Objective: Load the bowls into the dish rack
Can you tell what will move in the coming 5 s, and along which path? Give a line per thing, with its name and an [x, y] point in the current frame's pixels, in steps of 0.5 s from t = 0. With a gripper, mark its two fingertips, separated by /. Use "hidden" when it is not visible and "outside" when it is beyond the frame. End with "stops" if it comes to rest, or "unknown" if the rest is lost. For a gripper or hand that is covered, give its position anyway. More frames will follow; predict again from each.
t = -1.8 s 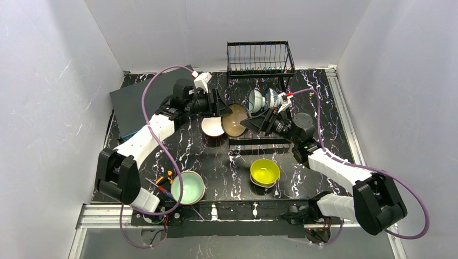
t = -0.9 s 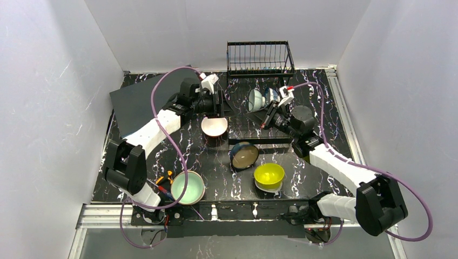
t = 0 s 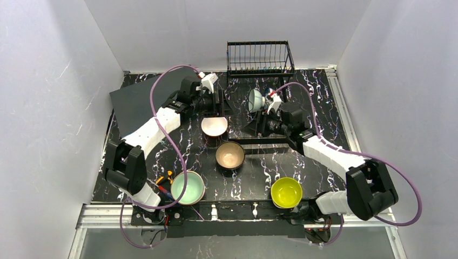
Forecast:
blue bowl with tan interior: [230, 155] [230, 157] [231, 153] [239, 140] [244, 133] [244, 131] [242, 130] [234, 118] [235, 114] stops
robot's left gripper: [225, 115]/[235, 114] [224, 116]/[234, 114] [223, 115]/[233, 113] [225, 117]/[236, 117] [232, 122]/[240, 124] [235, 127]/[236, 127] [233, 127]/[233, 127] [228, 118]/[229, 118] [233, 114]/[233, 114] stops
robot's right gripper: [242, 129]/[250, 128] [237, 154]/[245, 153] [238, 154]/[239, 154] [250, 134]/[252, 134] [255, 129]/[256, 129] [252, 128]/[258, 126] [244, 124]/[258, 125] [242, 122]/[249, 125] [240, 120]/[243, 125] stops

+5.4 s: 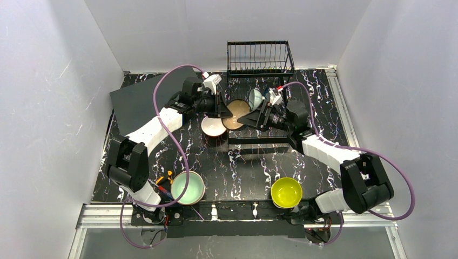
blue bowl with tan interior: [237, 114] [242, 117] [252, 119] [248, 114] [247, 117] [245, 122] stops
robot's left gripper: [232, 115]/[233, 115] [232, 118]/[242, 118] [226, 118]/[238, 117] [219, 114]/[234, 114] [211, 108]/[228, 108] [211, 110]/[228, 109] [213, 113]/[231, 112] [223, 120]/[235, 119] [239, 123]/[251, 128] [251, 123]/[259, 128] [255, 127]/[259, 130]
robot's right gripper: [238, 119]/[243, 123] [241, 120]/[251, 122] [250, 121]/[263, 124] [243, 118]/[258, 118] [239, 119]/[255, 116] [245, 101]/[245, 101] [246, 101]/[249, 101] [262, 112]/[271, 114] [275, 116]/[282, 120] [279, 121]/[287, 125] [279, 122]/[287, 126]

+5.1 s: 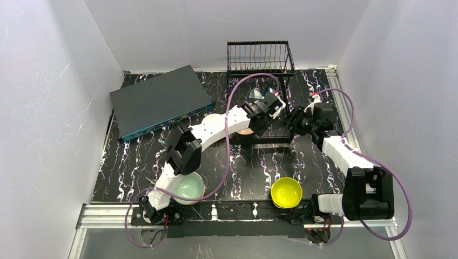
blue bowl with tan interior: [245, 125] [245, 125] [243, 125] [244, 120] [245, 111] [245, 106] [245, 102] [245, 100] [243, 100] stops
robot's left gripper: [254, 129]/[258, 132] [257, 135]/[257, 135] [254, 129]/[254, 129] [250, 117]/[250, 117] [249, 104]/[249, 104] [245, 98]/[245, 98] [245, 90]/[245, 90] [244, 90]/[244, 89] [242, 92]/[242, 92] [241, 94]/[241, 92] [234, 97]/[239, 89]

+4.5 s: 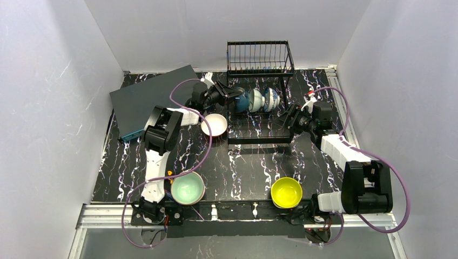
orange bowl with white interior: [214, 127] [214, 127] [214, 127] [214, 127] [214, 127] [213, 126] [212, 125] [213, 124] [217, 122] [222, 122] [224, 127]
robot's left gripper: [241, 94]/[241, 92] [234, 97]/[239, 88] [224, 107]/[231, 99] [203, 124]/[216, 117] [201, 138]/[214, 128] [206, 140]/[213, 133] [208, 134]/[208, 134] [205, 129]/[205, 129] [213, 130]/[213, 130] [218, 128]/[218, 128] [221, 134]/[221, 133]
robot's right gripper: [274, 120]/[283, 125] [273, 120]/[282, 125] [273, 120]/[282, 125] [273, 119]/[282, 124] [273, 116]/[282, 121] [274, 116]/[282, 121] [273, 117]/[281, 121] [263, 117]/[272, 121] [240, 123]/[245, 125] [230, 128]/[232, 127] [229, 127]/[234, 125]

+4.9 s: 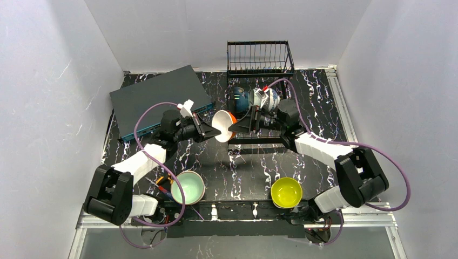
orange bowl with white interior: [224, 126] [227, 133] [226, 133] [225, 133] [224, 132] [222, 132] [221, 132] [222, 133] [234, 129] [255, 120] [275, 118]
robot's left gripper: [221, 132]/[221, 132] [222, 139]/[222, 139] [222, 141]/[222, 141] [221, 141]/[221, 141] [218, 138]/[218, 138] [216, 137]/[216, 137] [215, 137]/[215, 137] [210, 139]/[220, 134] [207, 137]/[220, 131] [204, 110]/[219, 105] [203, 112]/[218, 108]
robot's right gripper: [229, 127]/[234, 126] [229, 127]/[235, 126] [229, 129]/[234, 127] [227, 129]/[233, 128] [221, 136]/[228, 135] [221, 132]/[226, 133] [223, 131]/[227, 132] [222, 134]/[226, 134] [234, 131]/[242, 132] [252, 121]/[264, 121] [267, 114]/[281, 113]

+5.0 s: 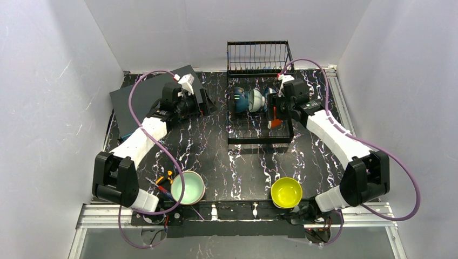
robot's left gripper: [203, 112]/[218, 108] [205, 112]/[219, 108] [206, 112]/[220, 108] [207, 112]/[221, 108] [208, 113]/[222, 109] [210, 113]/[223, 109] [210, 113]/[223, 109] [211, 114]/[223, 110] [211, 114]/[224, 110] [212, 116]/[226, 115] [179, 123]/[198, 118]
robot's right gripper: [267, 115]/[282, 114] [275, 119]/[291, 117] [273, 125]/[288, 122] [273, 124]/[287, 122] [271, 120]/[285, 119] [268, 118]/[281, 116] [269, 117]/[282, 116] [270, 120]/[289, 117] [276, 116]/[296, 114] [273, 123]/[291, 124] [264, 105]/[278, 109]

